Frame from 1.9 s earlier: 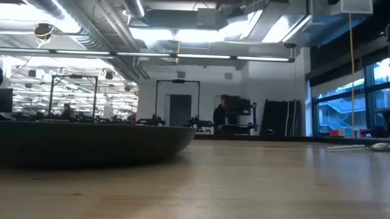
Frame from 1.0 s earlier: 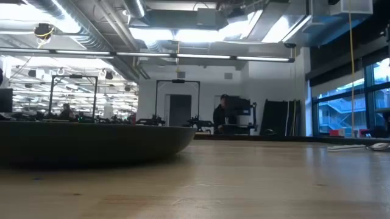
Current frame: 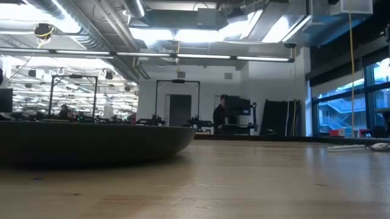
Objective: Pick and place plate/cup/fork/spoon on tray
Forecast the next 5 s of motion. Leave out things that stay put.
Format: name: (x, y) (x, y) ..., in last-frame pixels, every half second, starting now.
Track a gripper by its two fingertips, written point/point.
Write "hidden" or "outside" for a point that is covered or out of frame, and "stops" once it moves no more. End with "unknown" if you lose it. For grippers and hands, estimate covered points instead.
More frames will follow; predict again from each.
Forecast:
robot's left gripper: outside outside outside outside outside (90, 20)/(90, 20) (81, 70)/(81, 70) (65, 104)/(65, 104) (77, 106)/(78, 106) (72, 118)/(77, 115) (61, 132)/(66, 129)

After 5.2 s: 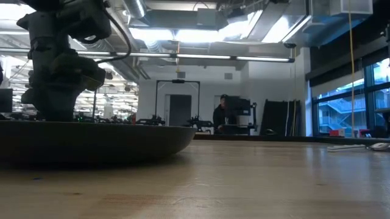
dark green plate: (79, 144) (103, 143) (133, 141) (165, 140) (191, 139) (191, 140) (192, 141) stops
robot's left gripper: (62, 135)/(66, 133) (75, 132)/(76, 132) (114, 124)/(114, 124) (126, 133)/(126, 133) (136, 134)/(137, 134) (140, 131)/(141, 131) (141, 126)/(145, 124) (148, 98)/(151, 96) (149, 84)/(152, 81) stops
robot's right gripper: outside outside outside outside outside outside outside (290, 13)/(289, 17) outside outside outside

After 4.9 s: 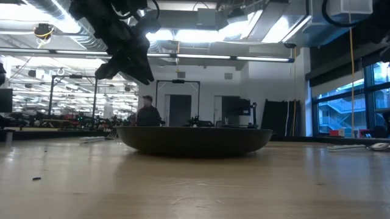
robot's left gripper: (149, 84)/(152, 81) (149, 84)/(152, 81) (149, 84)/(152, 81) (149, 84)/(152, 81) (149, 84)/(152, 82) (149, 84)/(152, 82) (149, 84)/(152, 82) (149, 84)/(152, 82) (150, 83)/(152, 80) (146, 50)/(148, 46) (140, 31)/(141, 27)
robot's right gripper: outside outside outside outside outside outside outside outside outside (325, 24)/(325, 24) (257, 33)/(257, 33)

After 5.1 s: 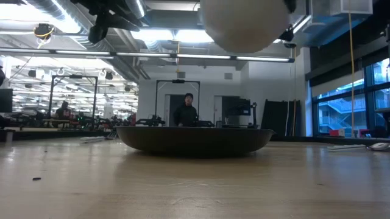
white ribbed bowl: (244, 15) (222, 49) (210, 66) (210, 84) (198, 84) (201, 103) (201, 112) (199, 115) (197, 118) (194, 119) (186, 118)
robot's left gripper: (140, 30)/(141, 27) (139, 19)/(140, 15) (131, 5)/(132, 1) stops
robot's right gripper: (251, 38)/(251, 39) (238, 68)/(238, 68) (231, 82)/(231, 82) (234, 95)/(234, 95) (223, 99)/(224, 99) (227, 112)/(228, 112) (223, 118)/(224, 119) (223, 120)/(225, 121) (221, 120)/(225, 122) (219, 117)/(224, 120) (213, 88)/(218, 91)

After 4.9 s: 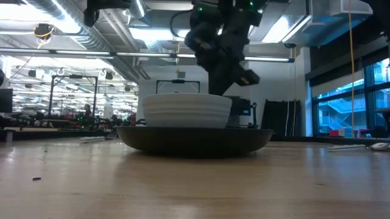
white ribbed bowl: (186, 118) (186, 118) (186, 118) (192, 116) (197, 119) (201, 119) stops
robot's left gripper: (130, 6)/(131, 2) (130, 6)/(131, 2) (130, 6)/(131, 3) (129, 9)/(130, 5) (129, 9)/(130, 5) (129, 9)/(130, 5) (123, 23)/(125, 19) (106, 57)/(108, 54) (99, 95)/(104, 94) (96, 119)/(102, 118) (99, 134)/(105, 134)
robot's right gripper: (209, 93)/(214, 97) (202, 75)/(206, 79) (200, 96)/(201, 96) (211, 111)/(211, 111) (226, 115)/(227, 115) (193, 70)/(194, 70) outside outside outside outside outside

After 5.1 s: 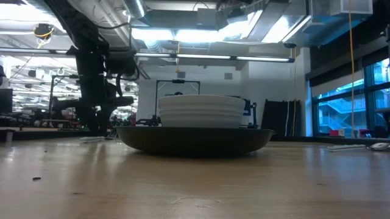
white-handled fork: (97, 139) (98, 132) (98, 125) (93, 116) (81, 104) (77, 110) (79, 124) (79, 135) (81, 136) (82, 144) (82, 146)
robot's left gripper: (99, 136)/(105, 136) (97, 143)/(103, 143) (103, 140)/(104, 140) (108, 118)/(109, 118) (94, 113)/(96, 113) (91, 123)/(93, 123) (95, 130)/(97, 130) (96, 139)/(99, 139) (98, 139)/(100, 138) (97, 148)/(99, 148) (95, 149)/(102, 148)

